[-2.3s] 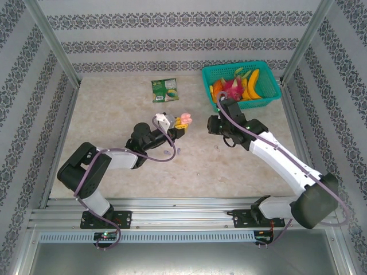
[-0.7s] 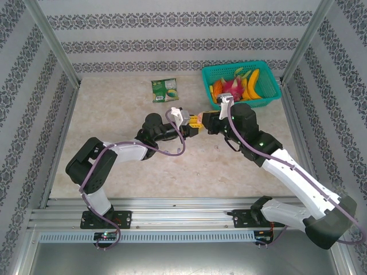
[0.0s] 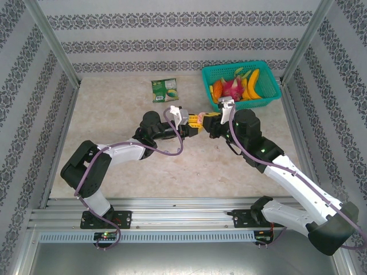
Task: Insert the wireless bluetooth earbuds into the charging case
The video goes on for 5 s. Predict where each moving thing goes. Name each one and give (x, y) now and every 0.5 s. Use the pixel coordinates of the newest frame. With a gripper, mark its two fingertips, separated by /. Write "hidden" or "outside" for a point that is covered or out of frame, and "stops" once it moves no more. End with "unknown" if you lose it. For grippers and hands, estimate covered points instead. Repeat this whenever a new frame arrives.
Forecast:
pink charging case: (203, 117) (204, 119) (204, 119) (204, 119) (204, 116) (202, 116) (195, 117) (190, 117) stops
pink earbud: hidden hidden hidden hidden hidden (204, 119) (197, 118) (192, 118) stops
robot's left gripper: (203, 121)/(204, 125) (204, 122)/(205, 126) (204, 122)/(205, 126) (204, 122)/(205, 125) (204, 119)/(205, 123) (202, 119)/(203, 123) (193, 120)/(195, 123) (188, 121)/(190, 124) stops
robot's right gripper: (203, 117)/(206, 116) (206, 116)/(208, 115) (205, 119)/(207, 118) (203, 119)/(206, 118) (202, 117)/(212, 115) (207, 107)/(218, 107) (218, 131)/(230, 135) (218, 150)/(229, 154) (213, 144)/(223, 146) (212, 147)/(220, 148) (215, 148)/(220, 148)

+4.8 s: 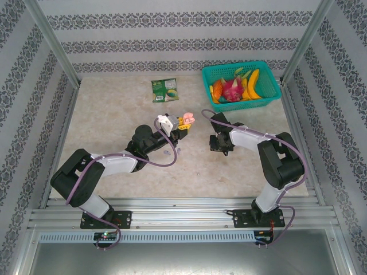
pink charging case: (189, 118) (189, 119) (189, 119) (190, 118) (191, 117) (196, 114) (205, 111) stops
pink earbud: (191, 119) (191, 120) (191, 120) (192, 119) (193, 118) (198, 115) (207, 112) (209, 112) hidden hidden hidden
robot's left gripper: (188, 121)/(190, 124) (188, 122)/(190, 125) (188, 121)/(190, 124) (188, 121)/(190, 124) (189, 120)/(191, 123) (194, 116)/(196, 119) (204, 114)/(206, 117) stops
robot's right gripper: (214, 148)/(220, 148) (215, 148)/(220, 148) (215, 149)/(219, 149) (215, 147)/(219, 147) (218, 133)/(221, 133) (222, 114)/(226, 114) (220, 104)/(223, 105) (212, 105)/(215, 105) (210, 109)/(213, 109) (209, 108)/(212, 109) (207, 111)/(210, 111)

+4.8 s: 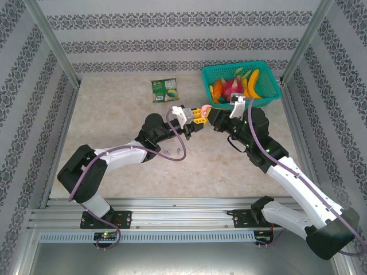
pink charging case: (206, 111) (207, 112) (206, 113) (206, 112) (207, 112) (207, 115) (209, 116) (213, 116) (216, 115) (215, 125) (213, 132)
robot's left gripper: (206, 114)/(208, 118) (206, 116)/(208, 119) (206, 116)/(208, 120) (206, 117)/(208, 120) (206, 115)/(208, 119) (206, 118)/(207, 122) (206, 121)/(208, 124) (206, 123)/(208, 126) (212, 118)/(214, 119) (211, 132)/(214, 132) (208, 131)/(217, 130)
robot's right gripper: (208, 110)/(210, 110) (206, 112)/(209, 113) (206, 113)/(209, 113) (203, 113)/(211, 113) (205, 109)/(215, 111) (214, 98)/(224, 101) (203, 106)/(209, 107) (210, 116)/(215, 117) (221, 128)/(228, 131) (221, 133)/(228, 136) (221, 132)/(230, 136)

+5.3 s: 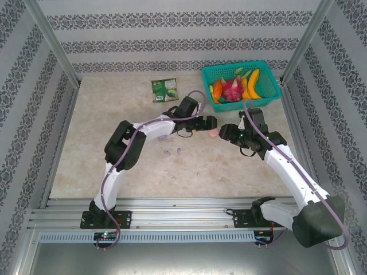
robot's left gripper: (200, 127)/(215, 125) (163, 102)/(181, 100) (115, 120)/(131, 109) (103, 131)/(116, 117) (103, 130)/(116, 116) (104, 130)/(117, 116) (104, 129)/(117, 116) (109, 130)/(121, 117) (121, 127)/(134, 115) (150, 127)/(165, 118) (161, 129)/(177, 121)
robot's right gripper: (222, 133)/(232, 137) (199, 131)/(214, 132) (167, 134)/(183, 133) (154, 129)/(169, 128) (155, 136)/(169, 134) (156, 136)/(168, 134) (157, 135)/(166, 134) (162, 131)/(170, 130) (179, 130)/(188, 130) (210, 152)/(219, 153) (213, 159)/(222, 161)

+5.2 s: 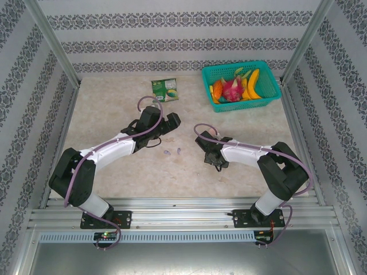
robot's left gripper: (161, 128)/(177, 120) (164, 129)/(180, 121) (163, 137)/(179, 131) (176, 136)/(190, 134) (190, 138)/(201, 138) (199, 134)/(209, 135) (202, 131)/(211, 132) (204, 131)/(210, 131) (209, 129)/(212, 129) (209, 129)/(212, 129) (204, 125)/(206, 125)
robot's right gripper: (212, 159)/(222, 161) (213, 159)/(222, 161) (212, 147)/(221, 151) (211, 129)/(218, 135) (206, 127)/(211, 134) (204, 126)/(209, 133) (204, 125)/(209, 132) (205, 126)/(209, 134) (206, 125)/(211, 133) (208, 121)/(214, 133) (225, 111)/(232, 124)

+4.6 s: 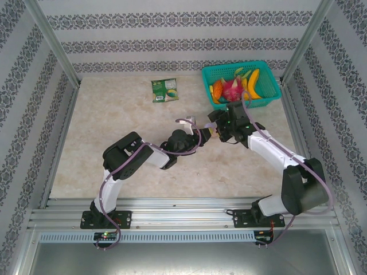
purple charging case: (211, 127) (206, 126) (200, 125) stops
robot's left gripper: (209, 129)/(211, 129) (201, 123)/(203, 123) (199, 124)/(200, 124) stops
robot's right gripper: (210, 118)/(217, 131) (225, 115)/(233, 127) (211, 121)/(219, 126) (201, 126)/(210, 129) (206, 123)/(214, 127) (208, 120)/(216, 126) (202, 121)/(210, 127) (204, 123)/(211, 128) (201, 127)/(208, 132) (206, 124)/(212, 129) (207, 123)/(213, 129)

